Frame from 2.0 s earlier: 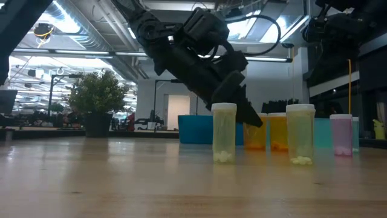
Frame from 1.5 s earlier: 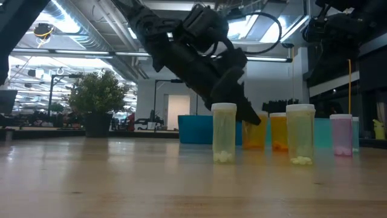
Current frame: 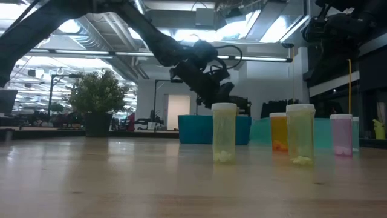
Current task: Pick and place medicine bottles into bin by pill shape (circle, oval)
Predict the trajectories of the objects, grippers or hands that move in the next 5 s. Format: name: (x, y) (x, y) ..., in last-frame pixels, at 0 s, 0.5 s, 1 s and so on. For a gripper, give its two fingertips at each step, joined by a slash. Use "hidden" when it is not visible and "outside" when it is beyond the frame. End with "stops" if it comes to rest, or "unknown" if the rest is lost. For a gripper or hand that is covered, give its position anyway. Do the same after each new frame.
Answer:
robot's left gripper: (230, 114)/(235, 114) (226, 116)/(231, 115) (222, 119)/(227, 118) (220, 121)/(225, 120) (219, 122)/(225, 121) (222, 102)/(229, 99) (242, 88)/(248, 83) (245, 90)/(251, 85) (248, 93)/(253, 87) (257, 132)/(264, 132) (271, 138)/(281, 138)

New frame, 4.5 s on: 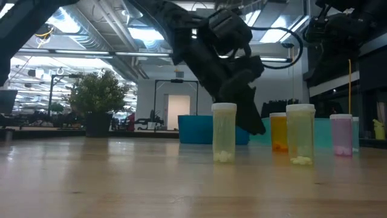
orange medicine bottle: (280, 132) (281, 132) (282, 131) (285, 131) (252, 78) hidden hidden hidden hidden hidden hidden
robot's left gripper: (257, 132)/(264, 132) (271, 138)/(281, 138) (285, 127)/(297, 125) (289, 133)/(298, 132) (253, 83)/(259, 82) (228, 109)/(232, 107) (233, 126)/(237, 125) (232, 125)/(238, 124) (233, 122)/(239, 121) (235, 108)/(241, 106) (206, 90)/(210, 83)

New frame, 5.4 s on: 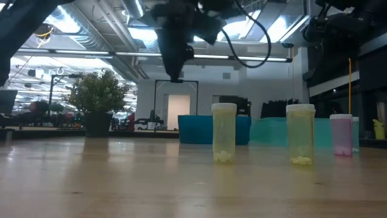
pale teal medicine bottle: (351, 134) (351, 134) (351, 134) (351, 134) (351, 134) (351, 134) (351, 134) (351, 134) (351, 134) (346, 129) (317, 99)
robot's left gripper: (173, 81)/(168, 74) (140, 68)/(133, 61) (127, 79)/(119, 74) (138, 78)/(132, 73) (141, 78)/(135, 73) (143, 78)/(138, 73) (143, 78)/(138, 73) (143, 78)/(138, 73) (147, 77)/(142, 72) stops
robot's right gripper: (317, 80)/(317, 86) (361, 68)/(360, 76) outside outside outside (384, 97)/(384, 97) (366, 104)/(367, 104) (368, 130)/(366, 129) (348, 128)/(349, 128) (352, 129)/(352, 129) (322, 88)/(323, 88)

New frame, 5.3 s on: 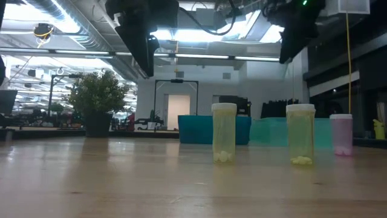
pale teal medicine bottle: (284, 68) (270, 112) hidden hidden hidden hidden hidden hidden hidden hidden hidden
pink medicine bottle: (342, 135) (342, 135) (342, 135) (342, 135) (342, 135) (342, 135) (342, 135) (342, 135) (342, 135) (339, 129) (318, 104)
robot's left gripper: (151, 76)/(146, 71) (152, 76)/(148, 70) (154, 75)/(150, 70) (155, 75)/(151, 69) (156, 75)/(152, 69) (159, 74)/(156, 68) (162, 73)/(159, 67) stops
robot's right gripper: (285, 64)/(288, 65) (271, 104)/(275, 104) (270, 126)/(274, 125) (268, 125)/(275, 124) (275, 93)/(283, 94) (330, 84)/(333, 88) outside (379, 129)/(378, 132) (344, 126)/(344, 130) (343, 127)/(342, 129) (321, 94)/(321, 93)

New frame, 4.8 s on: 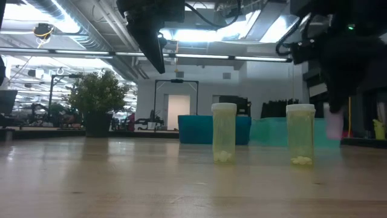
pink medicine bottle: (334, 121) (294, 79) hidden hidden hidden hidden hidden hidden hidden hidden hidden
robot's left gripper: (162, 73)/(160, 67) (166, 72)/(164, 65) (166, 72)/(163, 65) (166, 72)/(163, 65) (166, 72)/(163, 65) (166, 72)/(163, 65) (166, 72)/(163, 65) (167, 71)/(165, 64) (139, 62)/(131, 58) (124, 66)/(125, 63) (112, 81)/(113, 77)
robot's right gripper: (337, 116)/(336, 117) (296, 76)/(299, 75) (281, 106)/(285, 107) (284, 124)/(289, 124) (284, 125)/(290, 125) (282, 122)/(290, 122) (282, 95)/(289, 98) (314, 93)/(317, 99) (317, 96)/(319, 101) (314, 94)/(316, 100) (311, 92)/(313, 98)

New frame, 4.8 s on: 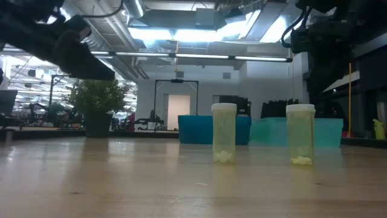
robot's left gripper: (115, 78)/(116, 74) (110, 85)/(110, 80) (112, 78)/(112, 74) stops
robot's right gripper: (312, 93)/(313, 99) (310, 92)/(312, 98) (309, 92)/(311, 98) (307, 92)/(309, 97) (314, 94)/(311, 100) (380, 70)/(363, 89) outside/(377, 93) (373, 112)/(354, 114) (334, 117)/(322, 117) (330, 132)/(316, 130) (316, 129)/(305, 126)

